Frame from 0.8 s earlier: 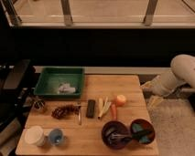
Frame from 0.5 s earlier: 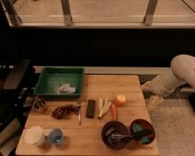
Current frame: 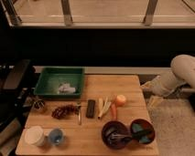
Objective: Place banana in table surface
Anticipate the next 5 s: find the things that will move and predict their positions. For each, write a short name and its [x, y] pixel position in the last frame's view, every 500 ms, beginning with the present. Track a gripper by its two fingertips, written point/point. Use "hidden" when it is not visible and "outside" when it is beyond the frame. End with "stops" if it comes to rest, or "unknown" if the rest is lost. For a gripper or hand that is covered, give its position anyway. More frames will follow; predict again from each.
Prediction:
dark rectangular block: [90, 109] [90, 109] [90, 109] [90, 109] [90, 109] [90, 109] [90, 109] [90, 109] [90, 109] [90, 110] [92, 114]
robot's right gripper: [149, 109]/[141, 88] [149, 109]/[141, 88] [149, 109]/[141, 88] [148, 108]/[141, 88] [134, 104]/[125, 86] [119, 107]/[109, 89] [115, 107]/[106, 89] [110, 109]/[102, 92] [106, 113]/[99, 96] [101, 116]/[95, 102] [98, 111]/[97, 108]

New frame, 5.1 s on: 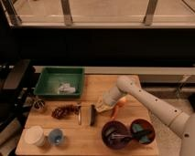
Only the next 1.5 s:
yellow banana peel: [102, 106] [102, 94] [100, 85] [98, 84]
robot's right gripper: [98, 109]/[98, 108] [99, 99]/[98, 98] [98, 89]/[96, 85] [96, 96]/[90, 83]

